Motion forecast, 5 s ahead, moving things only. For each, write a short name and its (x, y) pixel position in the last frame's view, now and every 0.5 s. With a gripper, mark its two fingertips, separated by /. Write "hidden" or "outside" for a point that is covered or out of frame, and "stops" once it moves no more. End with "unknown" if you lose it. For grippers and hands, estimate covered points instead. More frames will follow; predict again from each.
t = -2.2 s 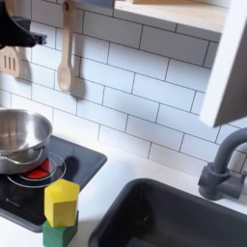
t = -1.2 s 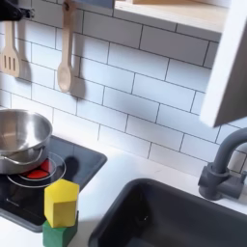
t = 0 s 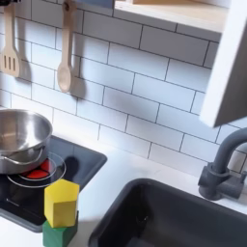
gripper: outside outside outside outside outside outside outside outside outside (44, 29)/(44, 29) (35, 79)/(35, 79)

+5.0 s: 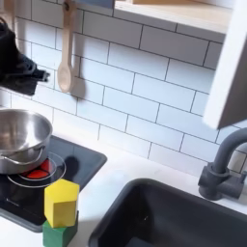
gripper: (35, 79)/(35, 79) (26, 116)/(26, 116) (14, 152)/(14, 152) outside/(10, 165) outside/(18, 178) outside/(19, 180) outside/(18, 180) outside/(19, 164) outside/(7, 143) outside outside

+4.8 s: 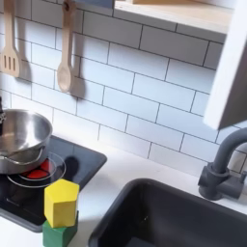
stainless steel pot: (17, 141) (17, 141) (17, 141) (17, 141) (17, 141) (17, 141) (17, 141) (17, 141) (18, 143) (23, 147) (27, 152)
gripper: outside outside outside outside/(9, 113) (7, 120)/(32, 128) (10, 119)/(35, 128) (4, 123)/(29, 132) outside/(24, 141) outside/(24, 148) (8, 145)/(33, 154) (24, 150)/(48, 160)

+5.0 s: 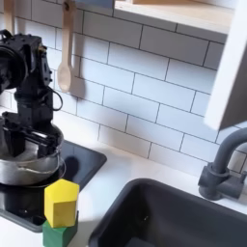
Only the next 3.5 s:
stainless steel pot: (27, 152) (32, 154) (37, 156) (39, 157) stops
gripper: (24, 150)/(48, 160) (33, 155)/(57, 166) (35, 148)/(60, 159) (33, 136)/(59, 148) (25, 136)/(53, 149) (2, 153)/(35, 168) outside/(21, 182) outside/(11, 197)

